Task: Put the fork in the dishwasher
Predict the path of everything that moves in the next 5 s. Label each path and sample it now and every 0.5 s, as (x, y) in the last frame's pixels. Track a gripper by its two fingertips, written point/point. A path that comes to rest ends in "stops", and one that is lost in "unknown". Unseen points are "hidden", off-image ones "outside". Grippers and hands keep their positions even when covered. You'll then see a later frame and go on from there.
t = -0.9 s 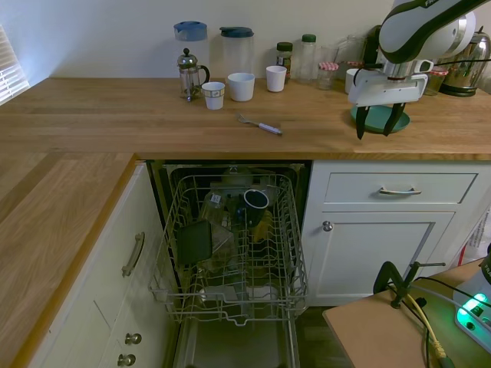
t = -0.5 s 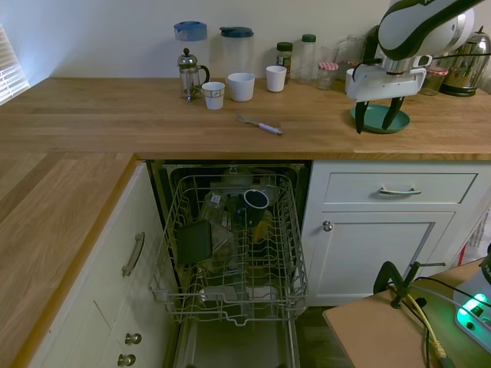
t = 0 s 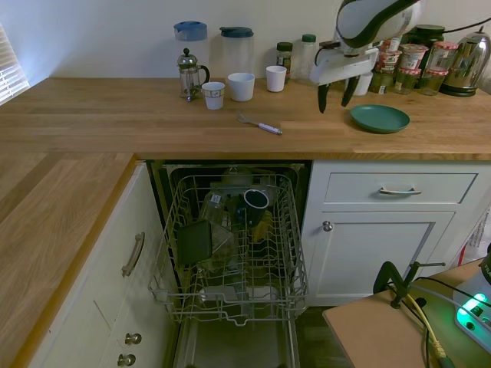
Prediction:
metal fork with white handle: (259, 125) (259, 125) (259, 125) (259, 125) (259, 125) (259, 125) (259, 125) (263, 124) (269, 107) (269, 98) (272, 122)
robot gripper with black fingers: (322, 113)/(343, 107) (280, 115)/(298, 107) (266, 121)/(282, 113) (253, 127)/(268, 120) (252, 130)/(266, 122) (253, 129)/(265, 123) (256, 127)/(262, 124) (261, 126)/(265, 123) (268, 109)/(271, 107) (267, 99)/(272, 98) (270, 123)/(275, 122)

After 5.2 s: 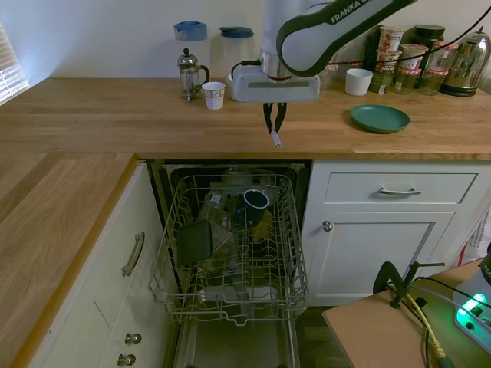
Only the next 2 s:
metal fork with white handle: (273, 132) (266, 167) (269, 219) (272, 249) (270, 253)
robot gripper with black fingers: (271, 133)/(276, 133) (263, 167)/(269, 167) (266, 217)/(272, 217) (268, 247)/(275, 247) (266, 251)/(273, 251)

